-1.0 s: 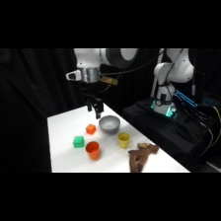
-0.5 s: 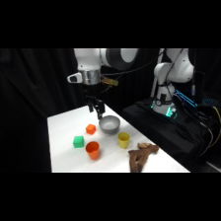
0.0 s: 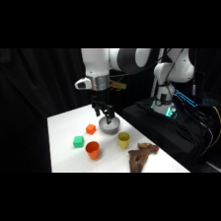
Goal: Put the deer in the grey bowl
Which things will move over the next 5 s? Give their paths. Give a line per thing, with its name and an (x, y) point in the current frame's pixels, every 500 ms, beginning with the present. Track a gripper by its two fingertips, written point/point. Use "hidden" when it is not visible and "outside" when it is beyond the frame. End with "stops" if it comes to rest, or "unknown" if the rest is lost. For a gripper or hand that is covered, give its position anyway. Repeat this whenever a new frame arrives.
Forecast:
gripper: (98, 115)/(109, 123) (113, 121)/(126, 129) (124, 127)/(140, 135) (133, 136)/(150, 144) (136, 142)/(152, 150) (135, 146)/(151, 153) (134, 148)/(149, 155) (135, 150)/(150, 158) (138, 154)/(146, 158) (141, 156)/(144, 158) (139, 151)/(143, 153)

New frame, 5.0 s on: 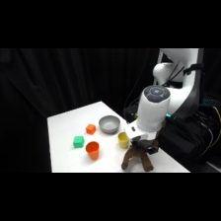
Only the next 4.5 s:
brown plush deer: (140, 153) (131, 141) (119, 127) (106, 114) (101, 111) (104, 116) (107, 118) (108, 120) stops
gripper: (139, 151)/(143, 153) (131, 140)/(135, 142) (114, 121)/(117, 123) (106, 111)/(107, 113) (102, 111)/(103, 112) (105, 116)/(106, 117) (109, 118)/(110, 119) (108, 116)/(113, 121) (107, 114)/(113, 120) (105, 106)/(111, 111)

